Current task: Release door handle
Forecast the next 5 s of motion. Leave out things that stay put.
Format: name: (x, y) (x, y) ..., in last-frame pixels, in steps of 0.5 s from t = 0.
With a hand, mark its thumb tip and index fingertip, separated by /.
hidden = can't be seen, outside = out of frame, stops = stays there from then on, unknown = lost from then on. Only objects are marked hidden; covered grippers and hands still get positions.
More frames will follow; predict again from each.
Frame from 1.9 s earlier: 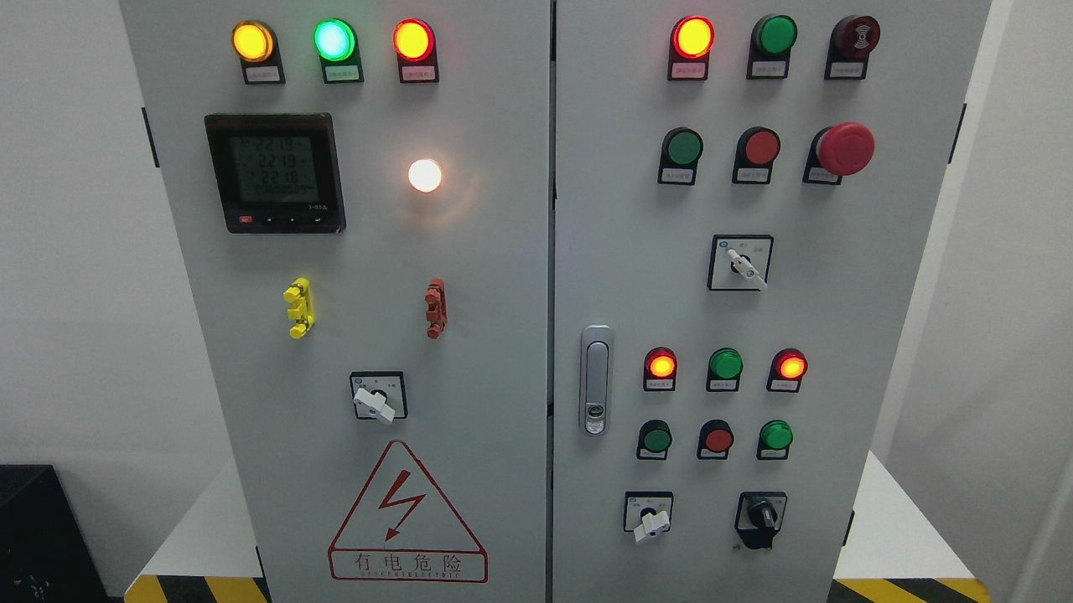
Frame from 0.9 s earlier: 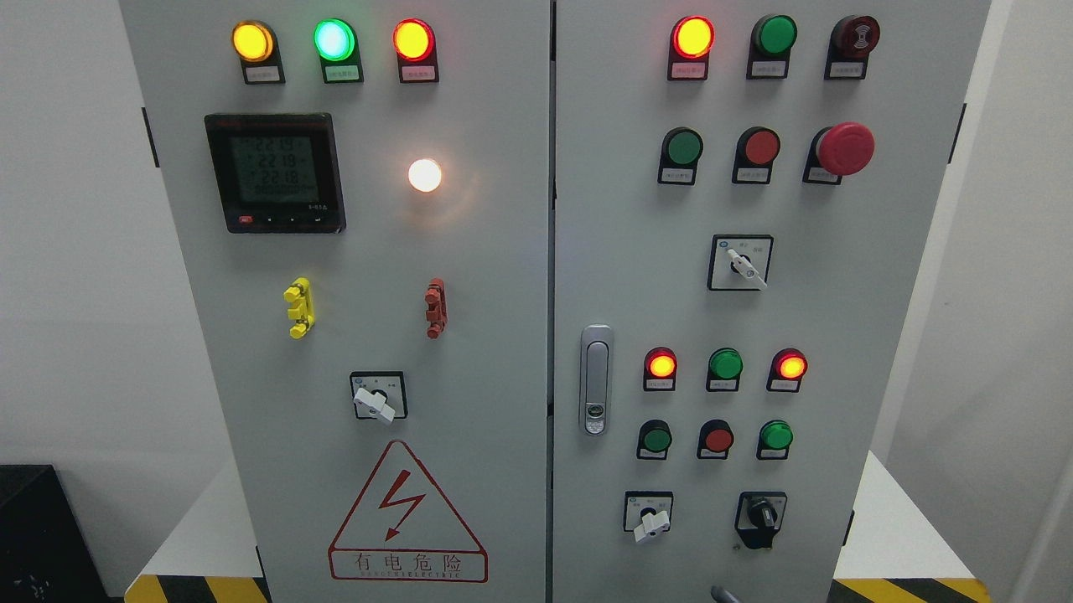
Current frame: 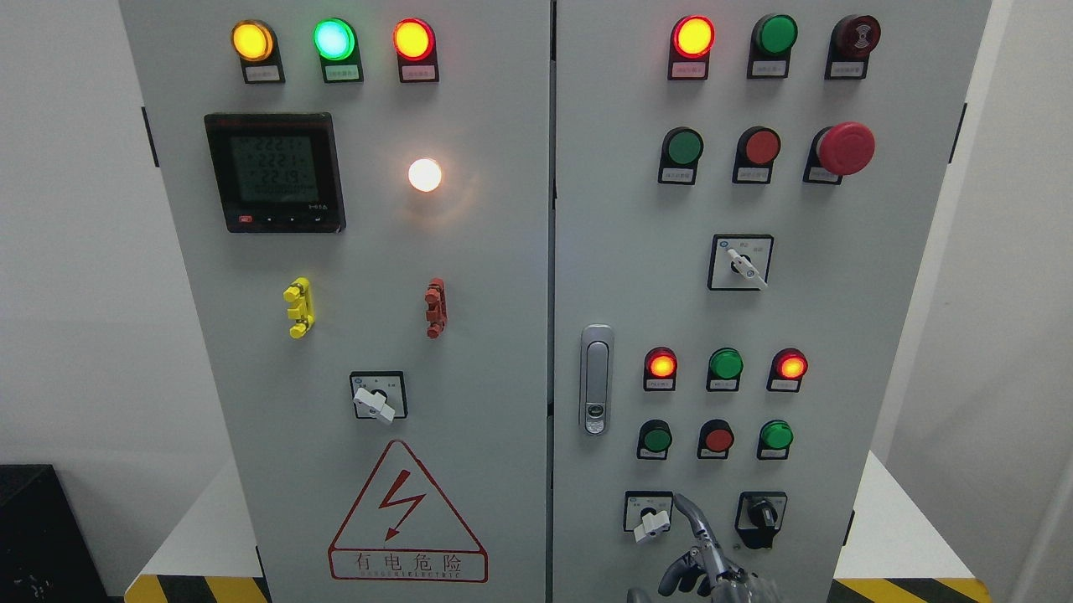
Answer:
grey five-fingered robot hand: (634, 591)/(676, 496) (594, 573)/(632, 477) (569, 536)/(602, 441) (559, 518)/(593, 427) (555, 504)/(588, 416) (559, 496)/(593, 410) stops

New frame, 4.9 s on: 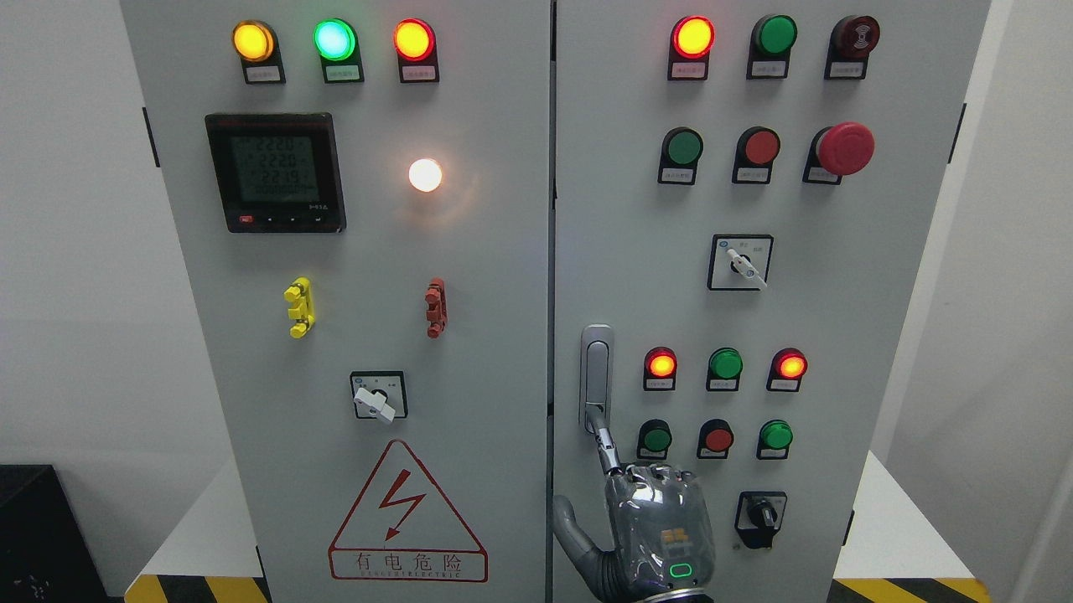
grey five-fingered robot hand: (560, 499)/(593, 409) (560, 501)/(593, 410) (560, 504)/(593, 410) (563, 511)/(598, 416) (564, 514)/(599, 420) (565, 517)/(599, 423) (565, 519)/(599, 424) (562, 518)/(599, 424) (562, 513)/(599, 421) (562, 508)/(596, 423) (569, 502)/(602, 458)

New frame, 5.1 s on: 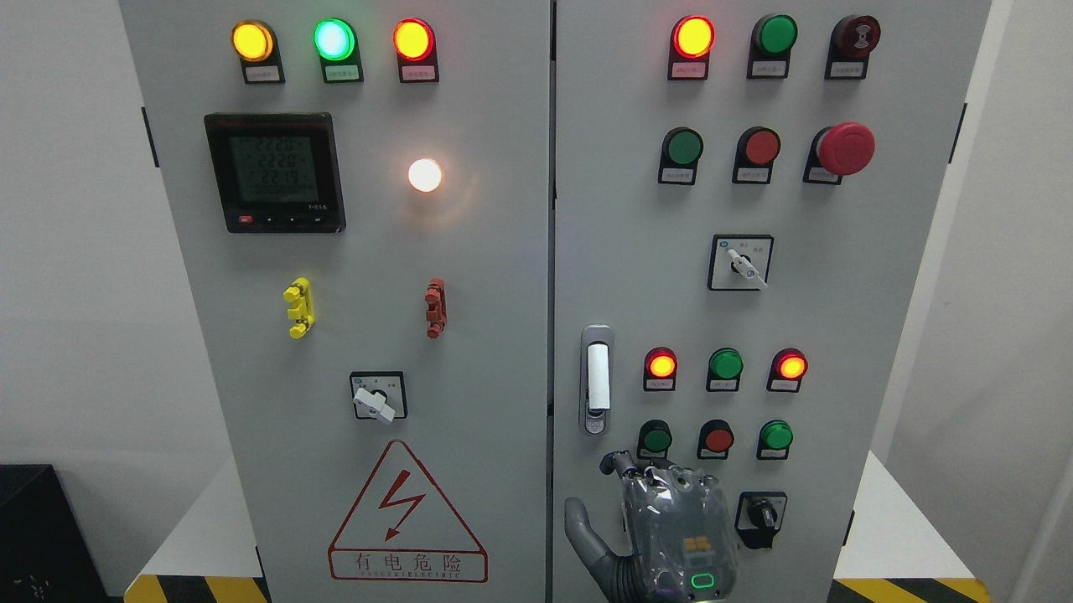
grey five-fingered robot hand: (572, 501)/(604, 467) (569, 485)/(620, 472) (570, 458)/(629, 455) (569, 431)/(629, 429) (567, 414)/(627, 412) (572, 402)/(628, 405) (577, 402)/(632, 409) (583, 404)/(639, 412) (588, 401)/(645, 412) (595, 399)/(652, 412) (603, 398)/(658, 411)

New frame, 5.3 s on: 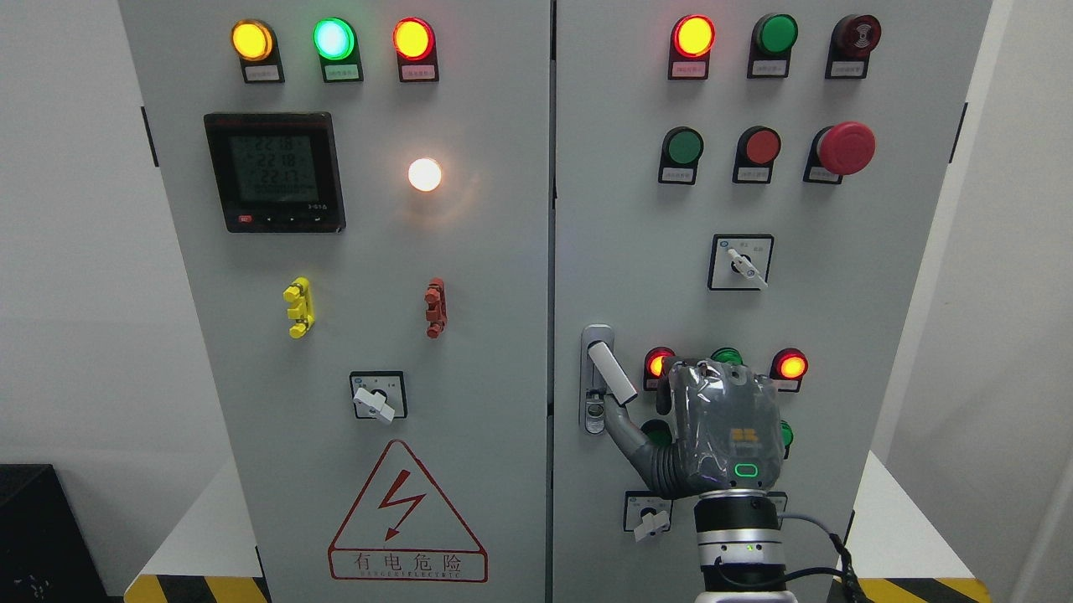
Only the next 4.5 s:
grey five-fingered robot hand: (609, 397)/(662, 410) (614, 395)/(667, 409) (620, 392)/(672, 405) (624, 386)/(676, 401) (627, 382)/(679, 397) (631, 386)/(682, 401) (635, 396)/(684, 410) (640, 412)/(685, 420) (671, 450)/(709, 414) (722, 459)/(769, 377)

